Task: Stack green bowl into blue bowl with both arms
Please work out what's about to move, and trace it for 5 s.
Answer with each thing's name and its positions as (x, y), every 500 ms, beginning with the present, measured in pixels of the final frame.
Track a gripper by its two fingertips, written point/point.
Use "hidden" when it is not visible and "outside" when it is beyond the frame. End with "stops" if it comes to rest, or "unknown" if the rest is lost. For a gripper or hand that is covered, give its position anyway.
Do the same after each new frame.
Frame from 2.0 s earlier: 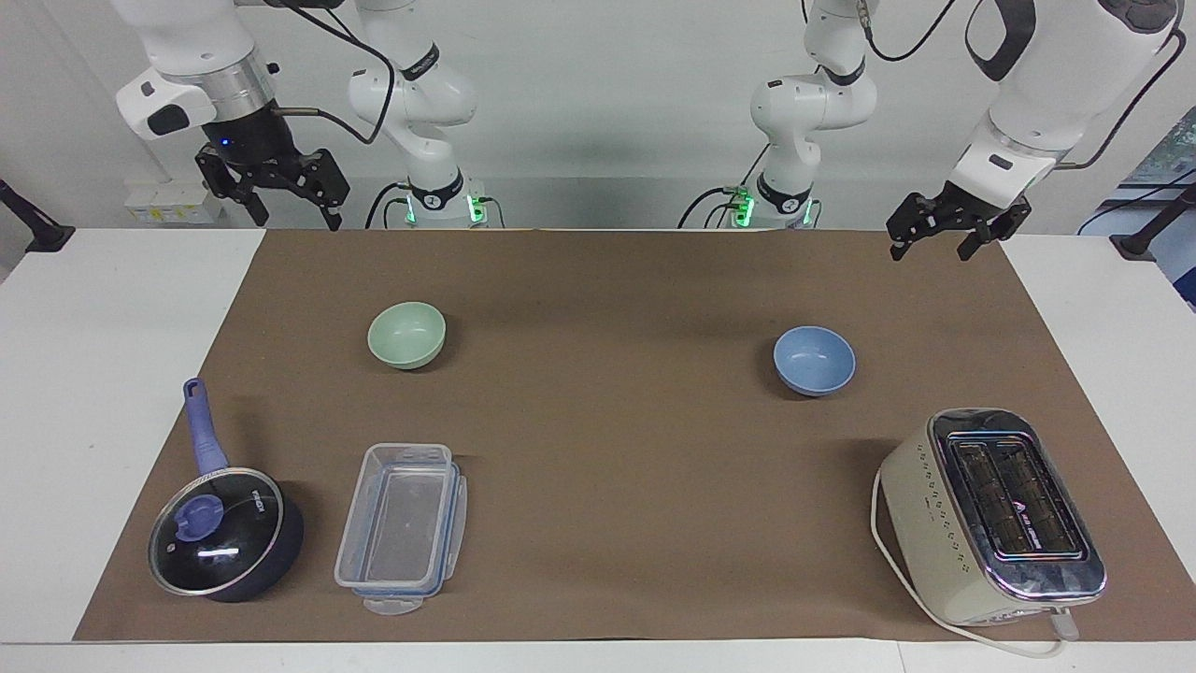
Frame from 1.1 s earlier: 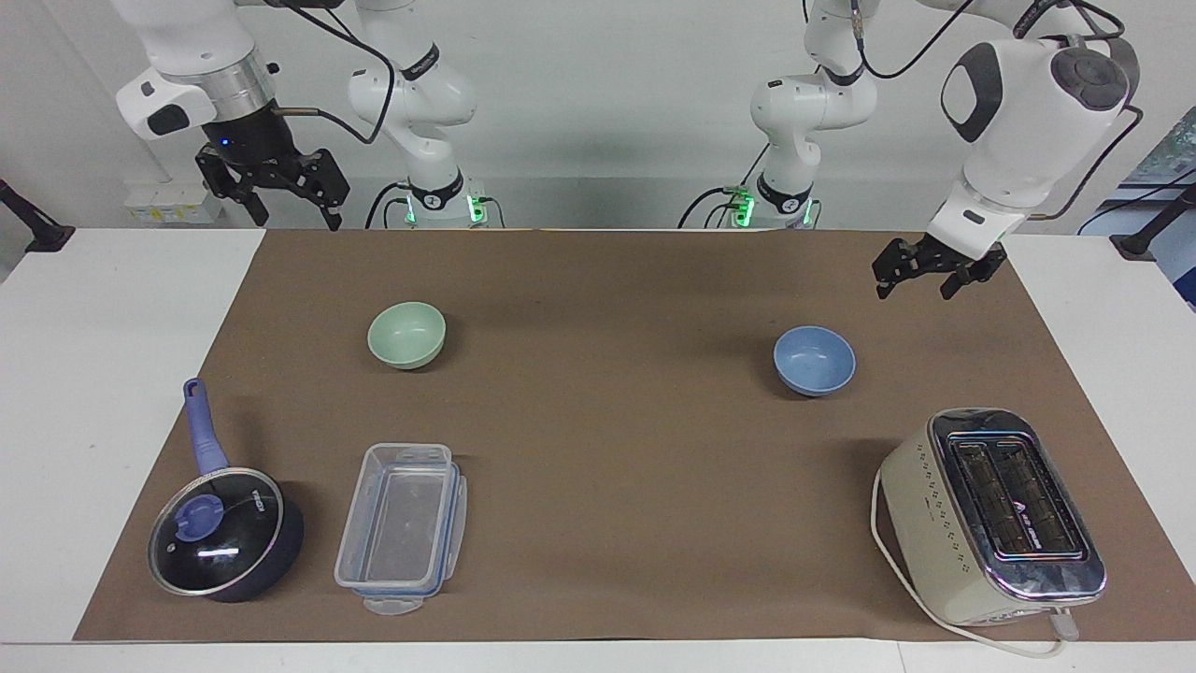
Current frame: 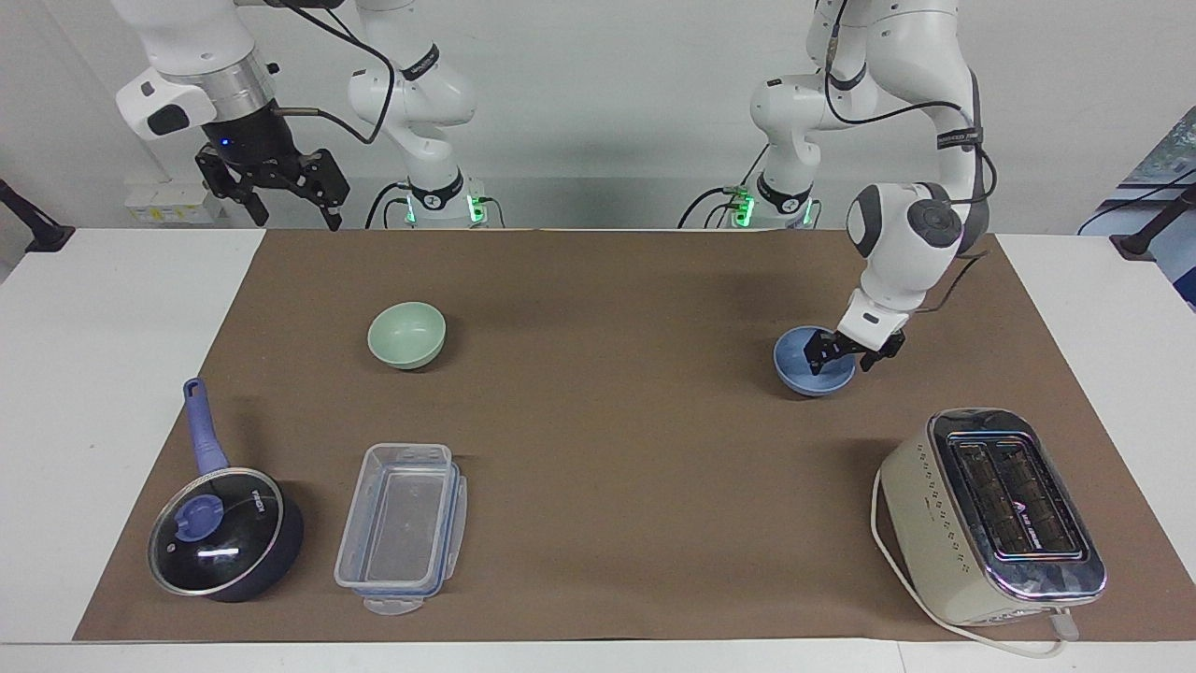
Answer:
blue bowl: (815, 361) (801, 371) (777, 354) (741, 342) (672, 323) (652, 318) stops
robot's left gripper: (816, 372)/(862, 368) (829, 379)/(835, 378) (796, 355)/(799, 355) (713, 334)/(716, 334) (668, 332)/(685, 333) (708, 343)/(759, 341) (830, 331)/(886, 331) (890, 282)/(954, 283) (905, 269)/(969, 269) stops
robot's right gripper: (266, 222)/(334, 227) (266, 222)/(334, 227) (266, 222)/(334, 227) (266, 222)/(334, 227) (266, 222)/(334, 227) (266, 222)/(334, 227) (274, 223)/(340, 228) (304, 252)/(364, 257) (343, 308)/(395, 312) (355, 333)/(402, 337) (359, 337)/(405, 340)

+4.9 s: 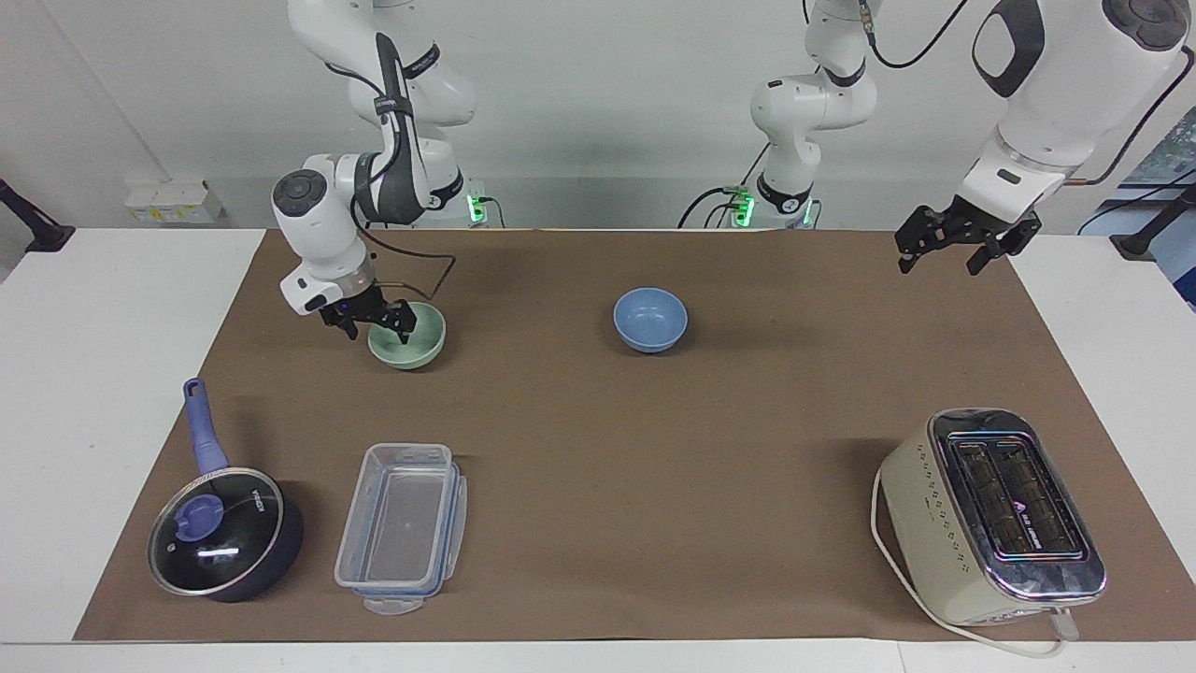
green bowl: (406, 335) (406, 335) (406, 335) (412, 327) (483, 306) (542, 293) (611, 292) (649, 302) (650, 309) stops
robot's right gripper: (359, 337)/(405, 340) (355, 338)/(400, 340) (370, 340)/(385, 341) (373, 330)/(376, 330) (440, 311)/(443, 311) (551, 290)/(554, 290) (595, 299)/(597, 299) (613, 306)/(615, 306) (613, 312)/(615, 312) (602, 313)/(627, 310) (534, 300)/(586, 297)

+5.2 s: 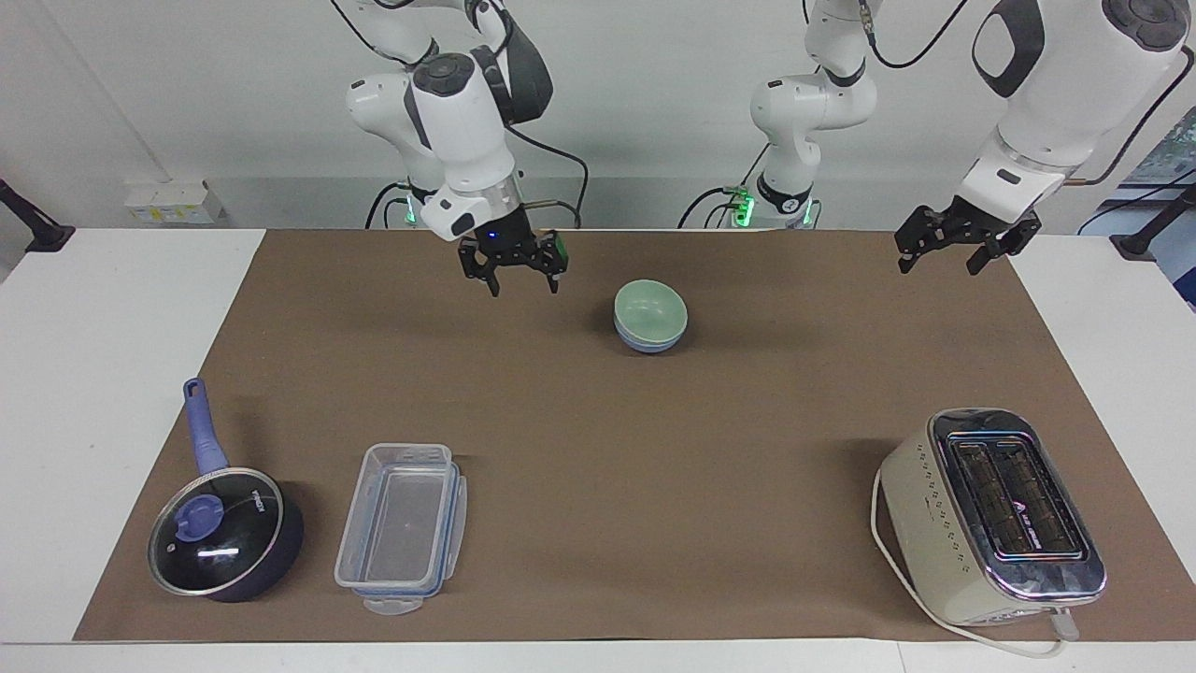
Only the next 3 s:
robot's right gripper: (496, 293)/(550, 290) (367, 269)/(430, 271) (301, 237)/(368, 244) (276, 240)/(345, 249) (275, 226)/(344, 234) stops

